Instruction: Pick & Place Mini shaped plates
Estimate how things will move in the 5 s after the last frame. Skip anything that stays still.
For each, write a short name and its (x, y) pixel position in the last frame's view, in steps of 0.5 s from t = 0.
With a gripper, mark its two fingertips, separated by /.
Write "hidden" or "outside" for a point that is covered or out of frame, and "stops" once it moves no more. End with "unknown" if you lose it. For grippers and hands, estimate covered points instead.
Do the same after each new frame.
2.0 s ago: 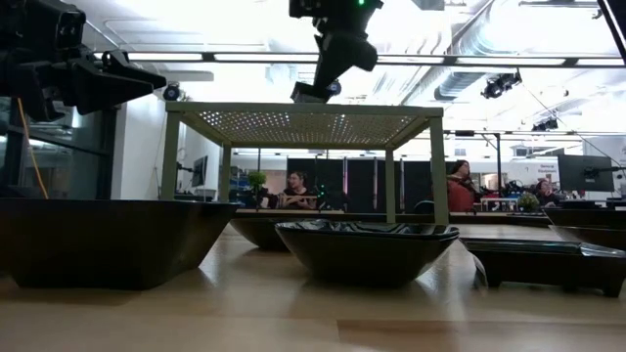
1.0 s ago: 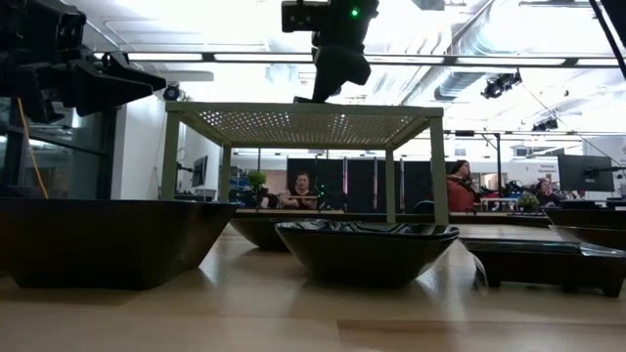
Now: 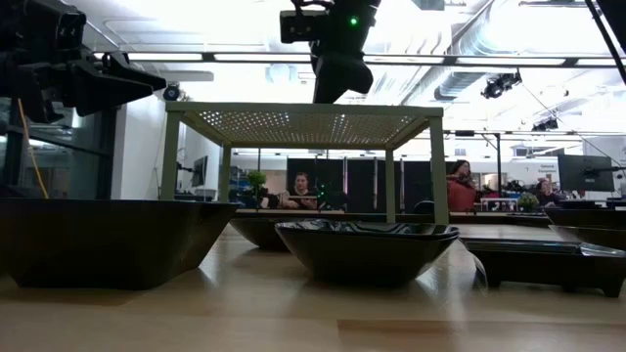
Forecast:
robot's right gripper: (317, 114)/(316, 111) (319, 111)/(318, 104) (319, 105)/(317, 98) (329, 88)/(327, 81) (366, 76)/(364, 73) (423, 74)/(420, 77) (454, 62)/(452, 71) (532, 114)/(527, 127) (578, 192)/(580, 194) (580, 201)/(582, 200) (588, 221)/(589, 219)

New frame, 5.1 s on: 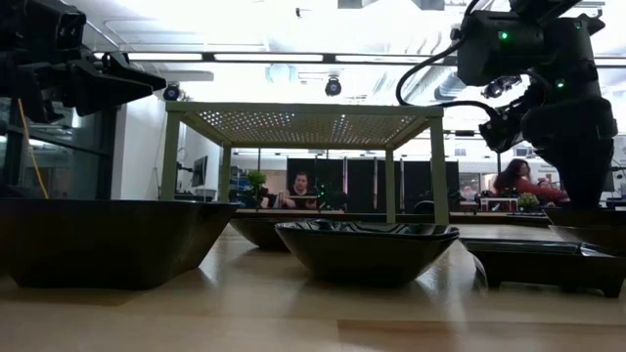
black flared square bowl: (592, 226) (594, 226) (598, 217) (592, 171) (552, 86) (452, 35) (386, 39) (358, 75) (374, 94) stops
robot's right gripper: (588, 221)/(589, 219) (588, 220)/(589, 220) (588, 218)/(588, 218) (572, 171)/(572, 171) (529, 66)/(529, 66) (443, 18)/(443, 18) (386, 32)/(386, 32) (367, 77)/(367, 77) (384, 89)/(384, 89) stops

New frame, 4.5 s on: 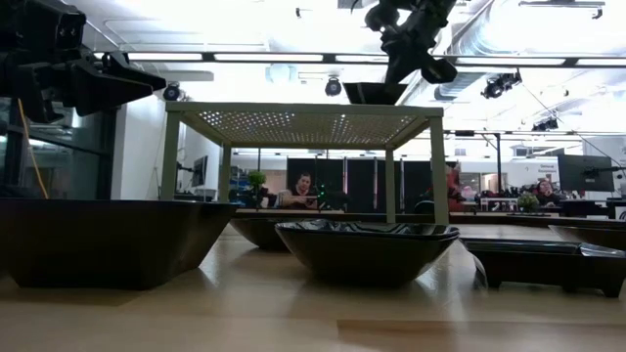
robot's right gripper: (386, 89)/(386, 89) (384, 87)/(384, 87) (385, 89)/(385, 89) (387, 90)/(387, 90) (384, 88)/(391, 92) (394, 75)/(405, 85) (457, 69)/(463, 75) (486, 27)/(485, 38) outside/(467, 10) (478, 26)/(462, 47) (523, 137)/(502, 149)

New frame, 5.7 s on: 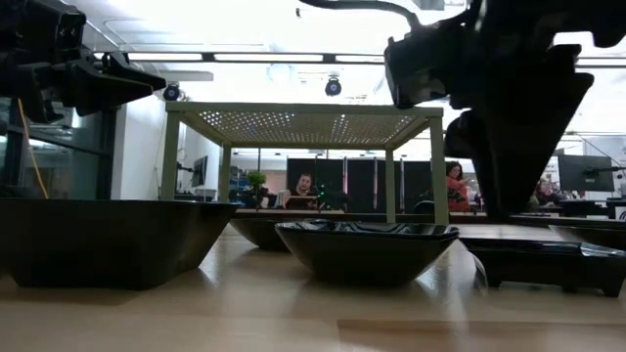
black footed rectangular plate: (548, 265) (548, 265) (547, 258) (545, 226) (513, 180) (364, 81) (297, 34) (291, 32) (309, 67) (310, 70) (312, 80)
robot's right gripper: (508, 215)/(495, 223) (511, 247)/(496, 254) (512, 258)/(503, 261) (507, 258)/(506, 258) (485, 163)/(485, 163) (356, 79)/(356, 79) (282, 27)/(282, 27) (304, 40)/(304, 40) (318, 66)/(318, 67) (323, 72)/(323, 72) (329, 96)/(330, 97)

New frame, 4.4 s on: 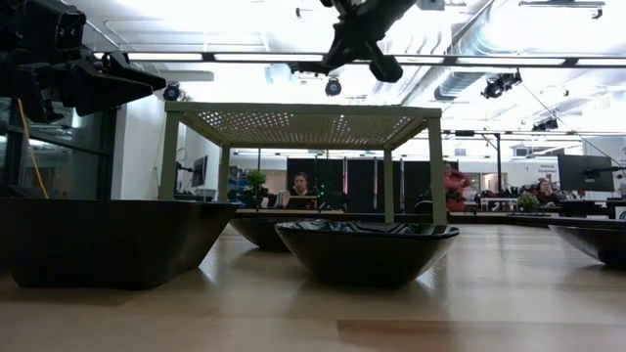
black footed rectangular plate: (309, 67) (311, 78) (313, 89) (314, 93) (314, 93) (315, 96) (315, 103) (315, 106) hidden hidden hidden
robot's right gripper: (321, 70)/(322, 70) (330, 93)/(330, 93) (325, 94)/(326, 95) (324, 92)/(326, 94) (325, 93)/(326, 94) (325, 94)/(326, 95) (324, 104)/(325, 105) (322, 106)/(323, 107) (318, 96)/(327, 107) (346, 66)/(355, 77) (390, 23)/(393, 39)

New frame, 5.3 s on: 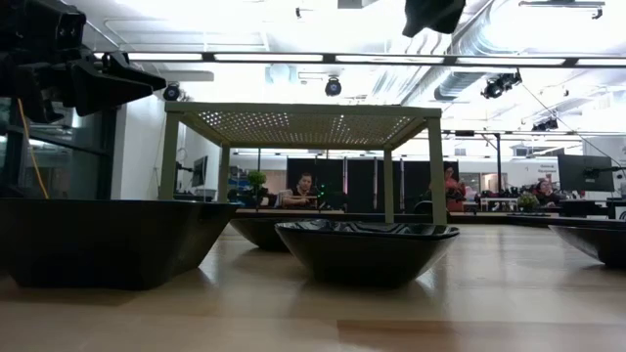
black oval bowl: (614, 245) (614, 245) (614, 245) (614, 245) (614, 245) (615, 245) (617, 244) (620, 242) (622, 238) (564, 143) (421, 71)
robot's right gripper: (407, 15)/(405, 34) (427, 43)/(419, 63) (543, 78)/(535, 93) outside outside outside outside outside outside outside (448, 63)/(448, 63)

